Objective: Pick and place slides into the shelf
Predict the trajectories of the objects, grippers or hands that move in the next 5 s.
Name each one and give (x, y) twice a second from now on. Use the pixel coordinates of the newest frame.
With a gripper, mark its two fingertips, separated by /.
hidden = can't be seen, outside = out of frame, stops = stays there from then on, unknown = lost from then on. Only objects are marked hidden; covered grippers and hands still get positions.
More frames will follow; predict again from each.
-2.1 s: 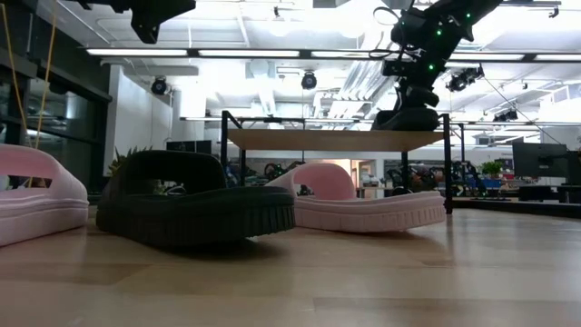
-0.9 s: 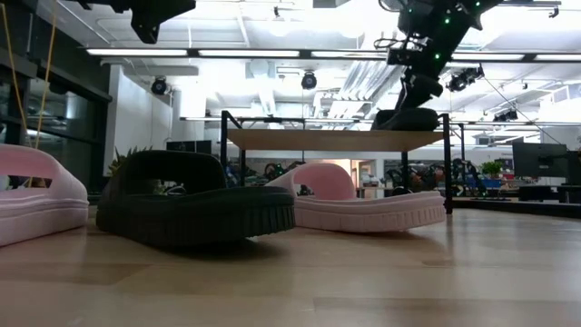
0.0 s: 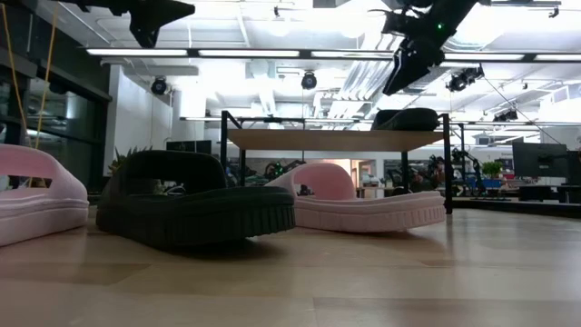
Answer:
black slide sandal: (195, 202) (195, 202) (195, 202) (195, 202) (195, 202) (195, 202) (197, 202) (204, 205) (213, 207) (220, 208) (254, 193)
robot's left gripper: (193, 6)/outside (187, 28)/(177, 3) (176, 80)/(167, 58) (183, 125)/(176, 104) (187, 171)/(180, 150) (183, 184)/(177, 164) (178, 184)/(170, 164) (182, 187)/(176, 167) (197, 197)/(187, 171) (196, 183)/(192, 176) (211, 152)/(211, 151)
robot's right gripper: (386, 95)/(383, 93) (381, 76)/(375, 79) (382, 66)/(375, 72) (384, 60)/(376, 67) (384, 60)/(376, 67) (384, 60)/(376, 68) (384, 60)/(376, 67) (385, 55)/(376, 63) (383, 53)/(374, 60) (383, 52)/(375, 60) (381, 74)/(368, 75)

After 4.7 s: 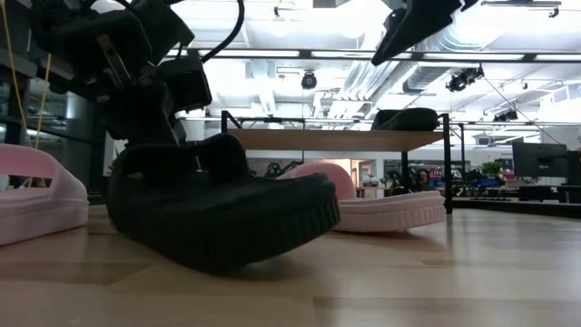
black slide sandal: (221, 207) (275, 184) (302, 143) (322, 99) (342, 55) (353, 33) (365, 12) (366, 10) (365, 9) (365, 7) (324, 3)
robot's left gripper: (195, 177)/(195, 175) (226, 132)/(225, 129) (251, 89)/(250, 87) (281, 24)/(280, 22) (290, 25)/(289, 21) outside outside outside outside outside outside
robot's right gripper: (385, 57)/(374, 64) (377, 59)/(364, 54) outside outside outside outside outside outside outside outside outside

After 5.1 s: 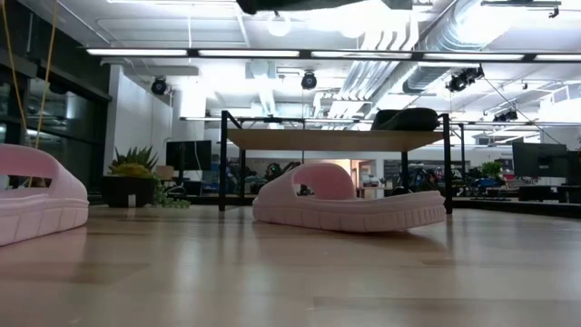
black slide sandal: (313, 2) (331, 7) (337, 12) (342, 16) (345, 39) (348, 65) (351, 87) (351, 92) (349, 98) (350, 106) (354, 109)
robot's left gripper: outside outside outside outside (245, 24)/(239, 19) (240, 23)/(234, 17) stops
robot's right gripper: outside outside outside (335, 10)/(335, 10) (335, 29)/(335, 29) (342, 63)/(342, 63) (349, 76)/(349, 76) (350, 80)/(350, 80) (347, 89)/(347, 89) (351, 98)/(351, 98) (356, 103)/(356, 103)

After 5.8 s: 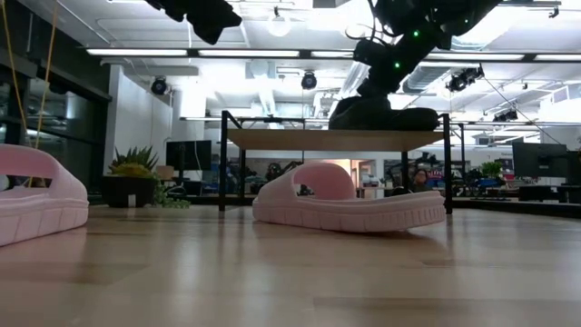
robot's left gripper: (240, 22)/(234, 16) (240, 22)/(234, 15) (240, 22)/(234, 15) (240, 22)/(234, 15) (240, 22)/(234, 15) (240, 22)/(234, 15) (237, 26)/(231, 19) (235, 30)/(229, 22) (234, 32)/(229, 23) (220, 19)/(210, 6) outside
robot's right gripper: (358, 106)/(358, 106) (358, 115)/(358, 115) (357, 121)/(360, 118) (358, 112)/(361, 109) (361, 115)/(364, 111) (356, 115)/(360, 113) (362, 97)/(366, 96) (350, 67)/(350, 70) (348, 48)/(346, 54) (354, 27)/(349, 36) (364, 20)/(359, 31)

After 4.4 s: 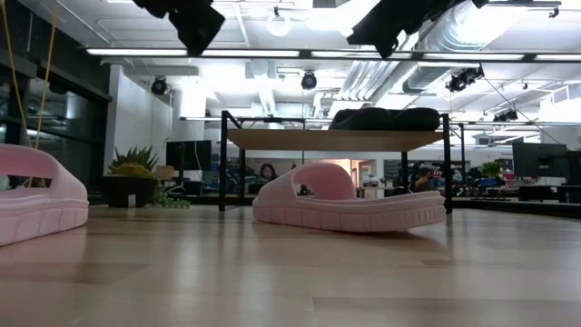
robot's left gripper: (225, 25)/(216, 13) outside (186, 2)/outside (205, 48)/(195, 34) (217, 75)/(211, 66) stops
robot's right gripper: (352, 32)/(348, 41) (361, 25)/(356, 35) (373, 9)/(366, 20) (373, 39)/(368, 47) (369, 69)/(364, 74) (371, 113)/(366, 112) (373, 147)/(368, 143) (355, 153)/(351, 148) (353, 151)/(350, 147) (336, 170)/(333, 164) (330, 181)/(327, 174)

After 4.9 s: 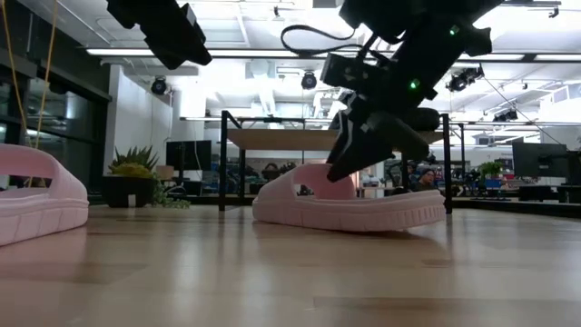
pink slide sandal: (348, 201) (347, 200) (350, 192) (358, 130) (360, 73) (363, 17) hidden hidden hidden hidden hidden
robot's left gripper: (218, 74)/(212, 64) (220, 71)/(213, 62) (221, 69)/(215, 60) (224, 64)/(217, 54) (219, 47)/(208, 37) (212, 13)/(199, 14) outside outside outside outside outside
robot's right gripper: (330, 179)/(327, 172) (328, 182)/(326, 176) (322, 177)/(322, 176) (318, 131)/(318, 131) (333, 54)/(333, 54) (354, 3)/(354, 3) outside outside outside outside outside

